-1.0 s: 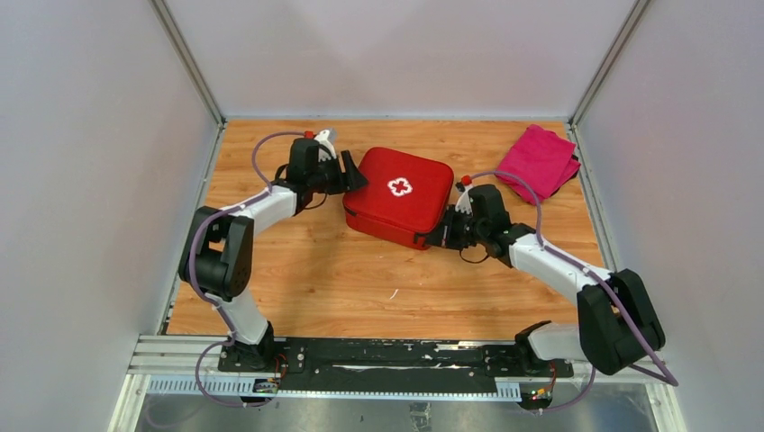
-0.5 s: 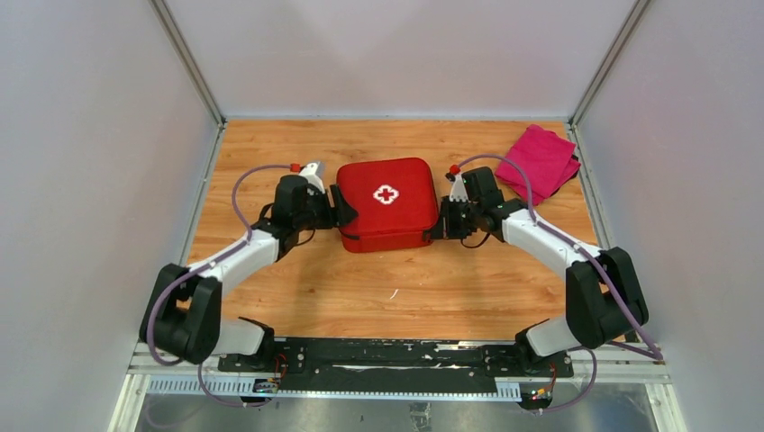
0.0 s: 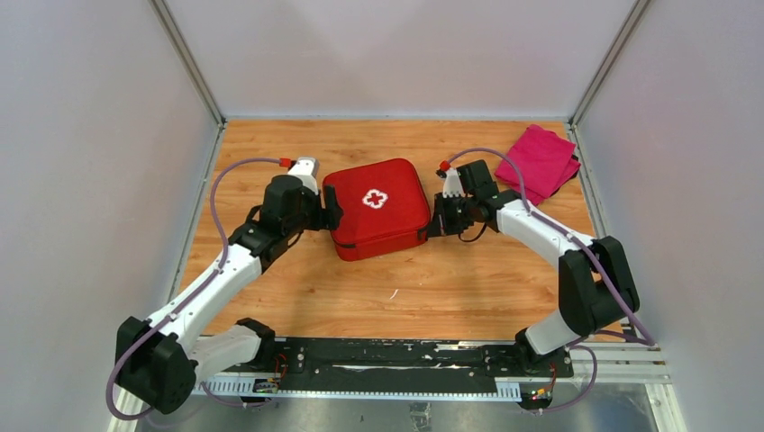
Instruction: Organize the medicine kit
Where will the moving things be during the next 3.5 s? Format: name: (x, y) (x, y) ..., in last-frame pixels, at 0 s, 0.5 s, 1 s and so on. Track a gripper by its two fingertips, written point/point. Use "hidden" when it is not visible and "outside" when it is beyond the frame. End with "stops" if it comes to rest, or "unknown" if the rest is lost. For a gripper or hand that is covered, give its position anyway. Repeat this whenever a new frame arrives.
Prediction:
robot's left gripper: (317, 208)/(342, 211) (345, 227)/(368, 240) (356, 230)/(375, 243) (356, 230)/(374, 242) (358, 230)/(375, 241) (353, 226)/(376, 239) (314, 206)/(351, 213) (265, 230)/(304, 225)
robot's right gripper: (427, 234)/(427, 234) (426, 235)/(426, 235) (424, 236)/(424, 236) (415, 242)/(415, 242) (397, 250)/(397, 250) (409, 230)/(412, 229) (453, 206)/(482, 202) (485, 219)/(522, 217)

